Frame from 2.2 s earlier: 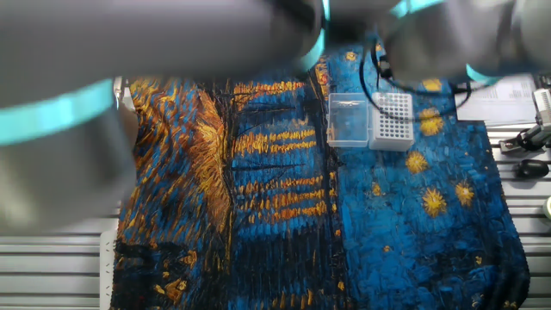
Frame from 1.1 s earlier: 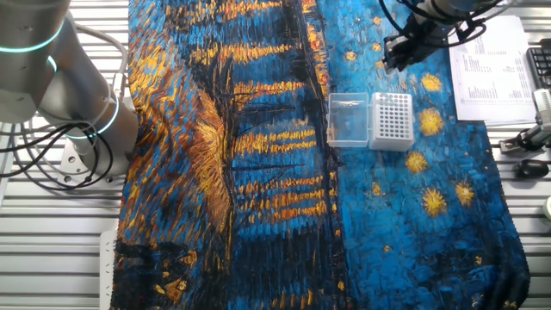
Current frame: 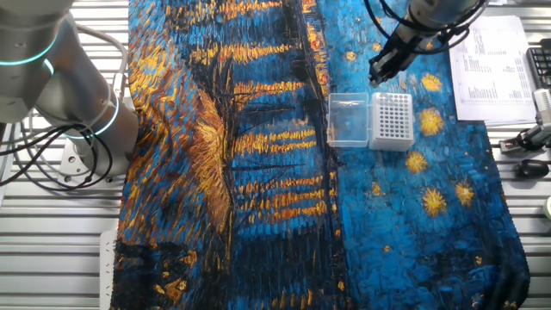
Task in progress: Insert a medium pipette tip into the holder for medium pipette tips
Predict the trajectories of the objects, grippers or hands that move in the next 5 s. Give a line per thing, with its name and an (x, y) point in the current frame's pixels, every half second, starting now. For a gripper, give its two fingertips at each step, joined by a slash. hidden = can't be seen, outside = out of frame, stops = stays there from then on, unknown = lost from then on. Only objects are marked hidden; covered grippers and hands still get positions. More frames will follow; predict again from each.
clear medium pipette tip: (372, 90) (368, 94) (367, 95) (367, 96) (368, 96) (370, 95) (375, 93) (378, 95) (379, 97) (380, 99) (382, 101)

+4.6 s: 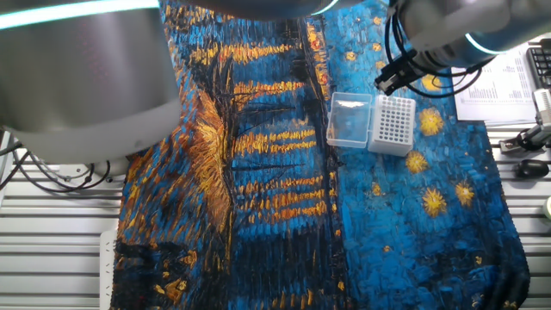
clear medium pipette tip: (381, 99) (383, 101) (385, 104) (387, 106) (388, 109) (390, 112) (389, 110) (384, 101) (381, 96) stops
gripper: (379, 84)/(380, 83) (380, 85)/(382, 84) (383, 86)/(385, 85) (383, 88)/(385, 86) (385, 91)/(387, 89) (385, 94)/(392, 89) (385, 93)/(391, 87) (384, 86)/(391, 82) (388, 79)/(393, 76) (385, 76)/(385, 76) (379, 78)/(379, 78)

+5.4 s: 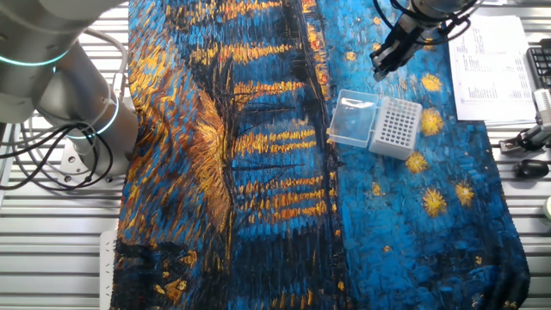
gripper: (379, 78)/(379, 78) (369, 80)/(375, 77) (368, 79)/(374, 76) (369, 81)/(373, 79) (372, 83)/(372, 83) (376, 85)/(376, 85) (376, 87)/(376, 87) (376, 88)/(376, 88) (377, 90)/(377, 90) (379, 90)/(379, 90) (383, 90)/(383, 90)

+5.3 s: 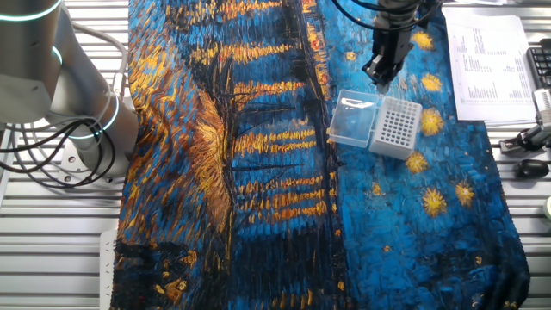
clear medium pipette tip: (381, 96) (381, 96) (382, 96) (383, 96) (385, 95) (388, 92) (391, 90) (394, 91) stops
gripper: (384, 90)/(384, 90) (385, 90)/(385, 90) (384, 90)/(389, 86) (385, 90)/(391, 85) (386, 88)/(392, 84) (388, 85)/(394, 81) (395, 81)/(395, 81) stops

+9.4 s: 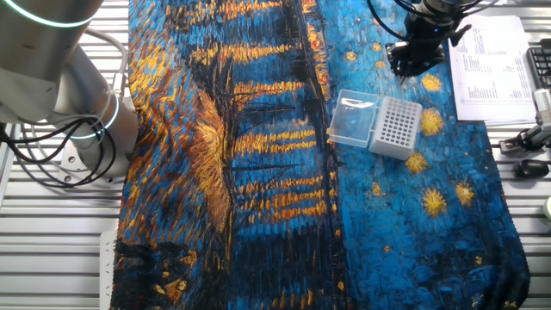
gripper: (399, 83)/(399, 83) (395, 83)/(402, 84) (393, 82)/(401, 82) (391, 78)/(399, 78) (390, 76)/(398, 76) (390, 76)/(398, 76) (387, 78)/(395, 78) (389, 80)/(397, 79) stops

